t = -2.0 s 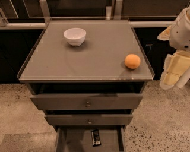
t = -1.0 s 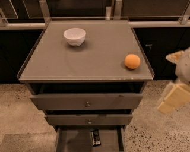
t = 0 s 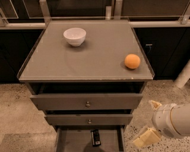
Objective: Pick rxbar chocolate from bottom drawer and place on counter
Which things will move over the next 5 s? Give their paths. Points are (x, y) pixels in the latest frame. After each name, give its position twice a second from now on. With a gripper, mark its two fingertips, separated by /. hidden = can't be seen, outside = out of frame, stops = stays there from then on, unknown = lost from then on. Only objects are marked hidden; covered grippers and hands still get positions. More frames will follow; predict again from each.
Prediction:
robot gripper: (134, 144)/(149, 102) (127, 146)/(139, 109) (120, 148)/(128, 117) (114, 149)/(121, 124) (111, 151)/(118, 127) (107, 151)/(115, 131) (99, 151)/(110, 135) (98, 151)/(109, 137) (95, 151)/(107, 141) (92, 151)/(107, 142) (90, 151)/(107, 139)

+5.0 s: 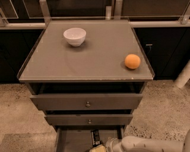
robot gripper: (90, 151)/(107, 139) (87, 150)/(106, 138) (86, 149)/(105, 137) (85, 148)/(105, 136) (83, 146)/(104, 134) (83, 146)/(104, 134) (84, 145)/(104, 134) (84, 145)/(104, 134) (84, 145)/(104, 134) (86, 144)/(104, 135) (87, 142)/(103, 135)

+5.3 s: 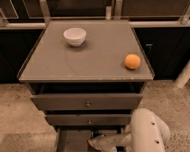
black rxbar chocolate bar: (96, 138) (97, 137) (97, 138) (100, 138) (110, 139) (120, 136) (122, 137) (122, 137) (124, 135) (124, 129) (123, 120)
robot gripper: (88, 141)/(102, 135) (92, 140)/(101, 135) (93, 140)/(100, 136) (97, 140)/(103, 136) (106, 140)/(112, 137) (116, 138)/(122, 135) (119, 138)/(125, 135) (119, 139)/(125, 135) (121, 136)/(126, 133) (121, 131)/(126, 127) (120, 120)/(125, 117)

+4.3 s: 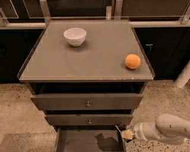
black rxbar chocolate bar: (125, 133) (124, 123) (123, 113) (122, 107) (123, 110) (122, 114) (120, 103) (119, 90) (120, 88) (122, 78) (122, 72)
robot gripper: (121, 134)/(127, 131) (120, 124)/(125, 120) (119, 113)/(124, 110) (118, 107)/(122, 104) (118, 110)/(123, 107) (116, 114)/(122, 111) (113, 101)/(119, 99) (111, 87)/(117, 85) (112, 86)/(119, 84) (114, 76)/(121, 74) (115, 70)/(121, 68)

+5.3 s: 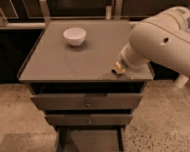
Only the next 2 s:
black rxbar chocolate bar: (120, 69) (114, 64) (111, 62) (109, 61) (108, 61)
robot gripper: (115, 68)/(120, 65) (110, 64)/(115, 61) (107, 63)/(113, 59) (105, 62)/(111, 59) (104, 62)/(109, 58)

